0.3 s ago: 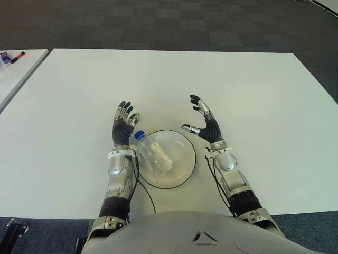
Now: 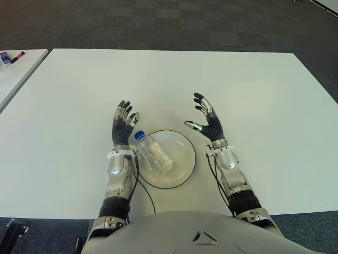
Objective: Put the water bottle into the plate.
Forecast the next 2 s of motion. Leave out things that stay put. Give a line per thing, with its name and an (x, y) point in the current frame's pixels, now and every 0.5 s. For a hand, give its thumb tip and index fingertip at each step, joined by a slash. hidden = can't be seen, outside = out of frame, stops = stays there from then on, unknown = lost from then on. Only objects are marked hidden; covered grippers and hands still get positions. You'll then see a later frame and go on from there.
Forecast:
left robot hand: (138, 113)/(124, 101) (138, 114)/(122, 101) (138, 115)/(120, 102) (135, 114)/(116, 101) (132, 114)/(114, 103)
right robot hand: (185, 123)/(195, 94) (192, 120)/(204, 97) (197, 117)/(210, 98) (200, 116)/(214, 100) (201, 116)/(215, 101)

